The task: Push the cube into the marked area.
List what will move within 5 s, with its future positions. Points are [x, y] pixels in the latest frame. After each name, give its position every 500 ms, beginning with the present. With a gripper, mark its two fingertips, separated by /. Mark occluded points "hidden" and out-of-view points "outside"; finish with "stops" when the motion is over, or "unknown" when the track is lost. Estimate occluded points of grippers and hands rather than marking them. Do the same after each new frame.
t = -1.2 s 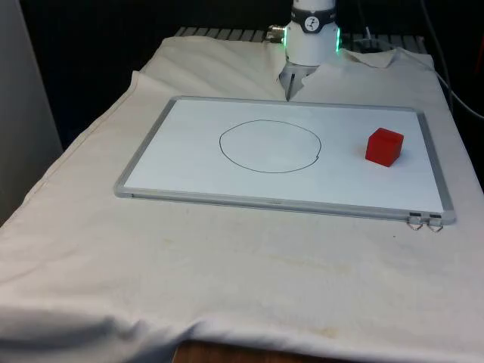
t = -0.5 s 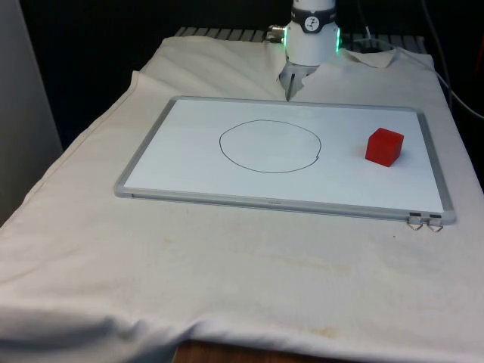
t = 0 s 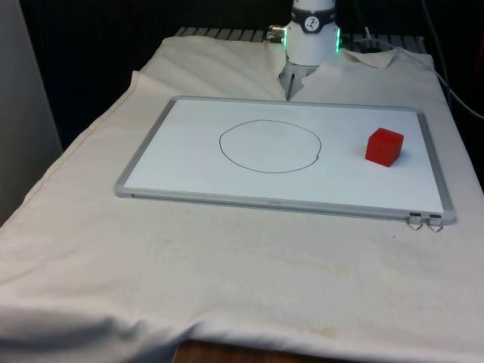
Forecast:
red cube: [384, 147] [384, 147] [384, 147] [384, 147] [384, 147] [384, 147] [384, 147] [384, 147] [379, 146] [375, 146] [359, 144]
robot gripper: outside outside [374, 17]/[405, 21] [395, 45]/[426, 45] [412, 76]/[442, 75] [430, 106]/[458, 105] [431, 129]/[460, 128] [433, 153]/[462, 150] [418, 156]/[446, 154] [402, 159]/[429, 157] [383, 157]/[410, 155]

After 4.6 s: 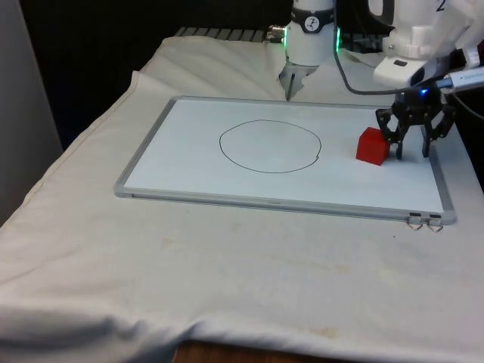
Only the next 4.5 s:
red cube: [374, 146] [355, 144] [337, 141] [315, 139] [291, 136] [275, 133] stops
robot gripper: [399, 160]/[426, 157] [380, 157]/[406, 155] [361, 154]/[386, 152] [337, 150]/[362, 149] [313, 148]/[337, 148] [293, 147]/[318, 147] [296, 138]/[321, 138] [301, 125]/[327, 125] [310, 100]/[337, 100] [317, 80]/[346, 81]

